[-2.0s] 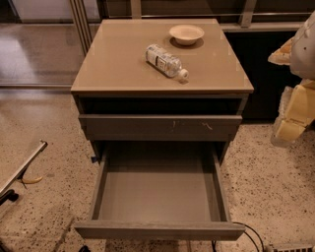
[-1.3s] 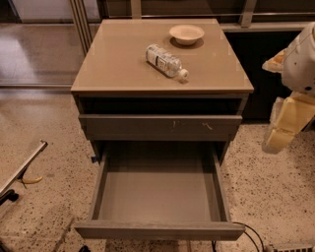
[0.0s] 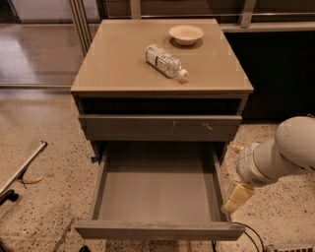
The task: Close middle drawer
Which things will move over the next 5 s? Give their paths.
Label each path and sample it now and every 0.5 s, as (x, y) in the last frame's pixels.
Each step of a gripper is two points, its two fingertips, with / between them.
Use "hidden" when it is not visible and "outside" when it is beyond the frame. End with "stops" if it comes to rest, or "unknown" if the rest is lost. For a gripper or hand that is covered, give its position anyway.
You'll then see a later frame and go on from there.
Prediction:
gray drawer: (160, 195) (160, 195) (160, 195) (160, 195) (160, 195) (160, 195) (160, 195) (160, 195) (160, 194) (160, 187) (159, 180)
robot gripper: (230, 147)/(225, 211) (226, 149)/(222, 213) (215, 156)/(215, 217) (201, 166)/(202, 224) (193, 175)/(196, 232) (193, 179)/(195, 234) (192, 183)/(193, 235) (191, 187)/(192, 235) (188, 197)/(190, 232) (187, 203)/(187, 220) (185, 195)/(184, 206)

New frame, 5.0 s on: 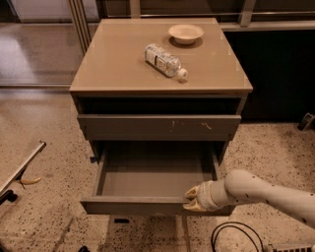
robot gripper: (185, 195)/(184, 206) (184, 195)/(183, 205) (177, 176)/(178, 204) (172, 156)/(175, 202) (174, 154)/(176, 201) (175, 152)/(176, 199) (177, 154)/(179, 202) (177, 155)/(179, 203) (178, 159)/(179, 206) (176, 166)/(177, 207) (173, 173)/(175, 205)

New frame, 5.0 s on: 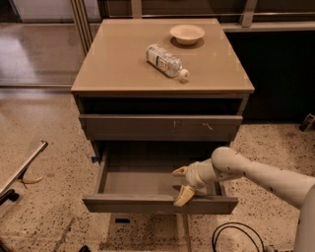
gray drawer: (160, 179) (160, 173) (160, 170) (160, 169) (160, 168) (160, 168) (160, 168) (160, 168) (160, 167) (160, 166) (160, 164)
robot gripper: (173, 173)/(175, 205) (173, 178)/(173, 193) (174, 173)/(172, 189) (175, 163)/(171, 189) (176, 153)/(171, 188) (183, 150)/(176, 193) (184, 167)/(179, 189) (182, 181)/(180, 187) (179, 184)/(178, 188) (177, 186)/(177, 189) (177, 185)/(177, 188)

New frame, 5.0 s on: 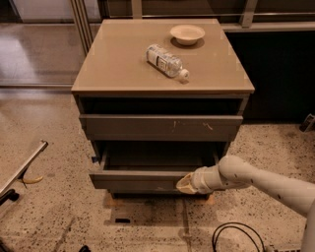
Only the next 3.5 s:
gray drawer: (160, 164) (160, 163) (160, 161) (160, 160) (160, 158) (160, 157) (158, 157) (159, 155)
robot gripper: (177, 185)/(177, 188) (174, 181)/(174, 183) (173, 177)/(174, 180) (174, 176)/(175, 179) (173, 173)/(174, 175) (173, 170)/(173, 172) (172, 167)/(173, 170) (173, 160)/(174, 163)

